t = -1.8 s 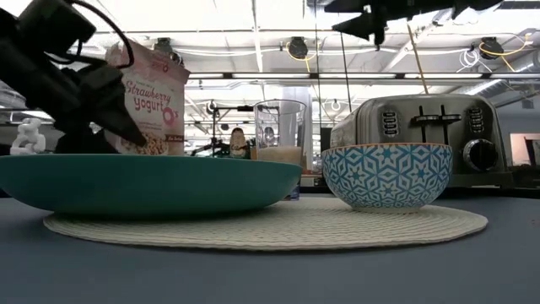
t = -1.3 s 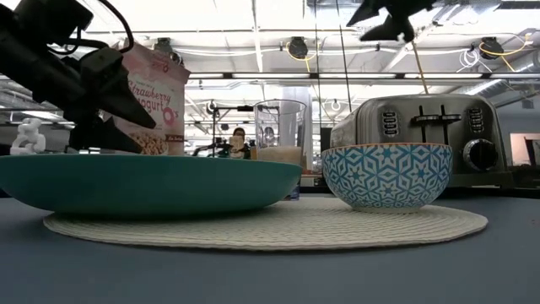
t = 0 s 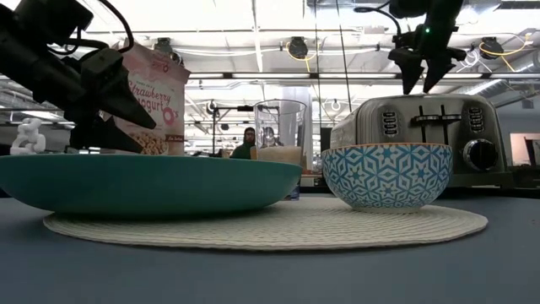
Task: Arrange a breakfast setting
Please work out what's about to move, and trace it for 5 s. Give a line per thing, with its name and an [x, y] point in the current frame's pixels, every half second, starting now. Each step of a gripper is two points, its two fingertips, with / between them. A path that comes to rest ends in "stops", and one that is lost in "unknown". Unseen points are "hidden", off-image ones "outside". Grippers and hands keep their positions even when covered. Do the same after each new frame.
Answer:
robot's right gripper: [403, 100]/[422, 98] [413, 111]/[430, 106] [415, 111]/[431, 107] [419, 112]/[431, 108] [421, 112]/[431, 108] [426, 119]/[436, 115] [421, 119]/[431, 116] [416, 118]/[426, 115] [413, 118]/[423, 115] stops

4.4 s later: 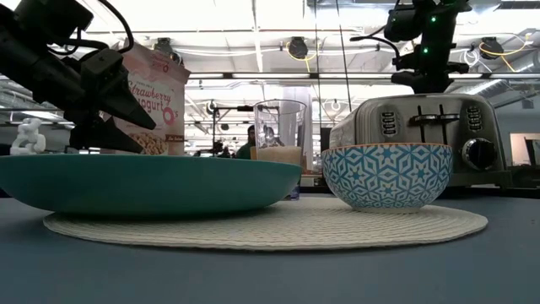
sliced bagel half: hidden hidden [419, 101] [395, 83] [357, 53] [317, 34] [280, 35] [246, 37] [224, 38] [214, 42] [204, 45]
robot's left gripper: [142, 148]/[154, 126] [142, 148]/[154, 126] [142, 148]/[154, 126] [142, 148]/[154, 126] [142, 148]/[154, 126] [158, 127]/[166, 101] [171, 101]/[176, 68] [178, 74]/[179, 38] [179, 66]/[180, 28] [179, 64]/[180, 27] [179, 57]/[180, 37]
robot's right gripper: [415, 117]/[420, 116] [416, 117]/[419, 116] [408, 99]/[411, 98] [398, 75]/[401, 75] [349, 42]/[351, 45] [317, 23]/[318, 27] [278, 22]/[279, 26] [246, 27]/[247, 31] [218, 26]/[219, 31] [204, 32]/[205, 37] [204, 32]/[205, 36]

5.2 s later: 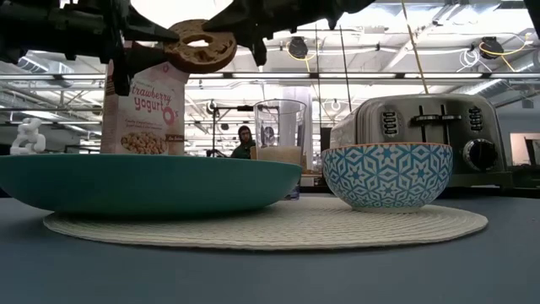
sliced bagel half: [200, 46] [200, 47] [201, 48] [194, 57] [166, 84] [124, 116] [98, 141] [92, 156] [93, 163] [94, 166] [94, 168]
robot's left gripper: [179, 55]/[180, 39] [179, 52]/[180, 42] [180, 52]/[180, 42] [178, 55]/[177, 44] [153, 89]/[152, 76] [107, 126]/[111, 113] [101, 135]/[108, 122] [99, 157]/[107, 144] [97, 174]/[106, 163] [92, 181]/[111, 158] [96, 174]/[118, 145]
robot's right gripper: [204, 32]/[205, 37] [204, 32]/[205, 37] [204, 31]/[205, 38] [204, 22]/[208, 39] [213, 17]/[216, 34] stops

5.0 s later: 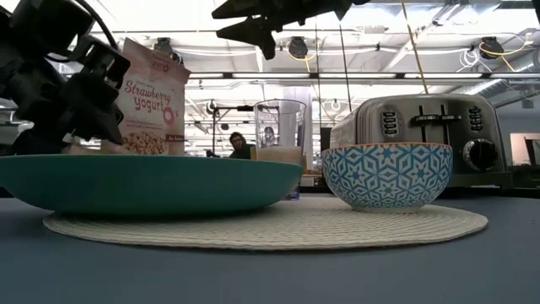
robot's left gripper: [96, 174]/[118, 145] [97, 166]/[118, 135] [129, 136]/[140, 103] [152, 136]/[157, 109] stops
robot's right gripper: [213, 21]/[217, 37] [213, 21]/[217, 37] [237, 10]/[240, 28] outside/[282, 8] outside/[280, 5] outside/[281, 2] outside outside/[414, 0] outside outside outside

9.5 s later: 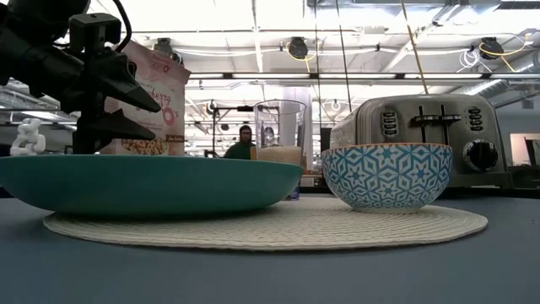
red apple: hidden hidden hidden hidden [218, 68] [221, 89] [225, 116] [227, 141] [224, 155] [224, 158] [223, 161]
robot's right gripper: outside outside outside outside/[283, 35] [209, 81]/[216, 93] [211, 163]/[220, 163] [224, 179]/[234, 185] [229, 184]/[238, 189] stops

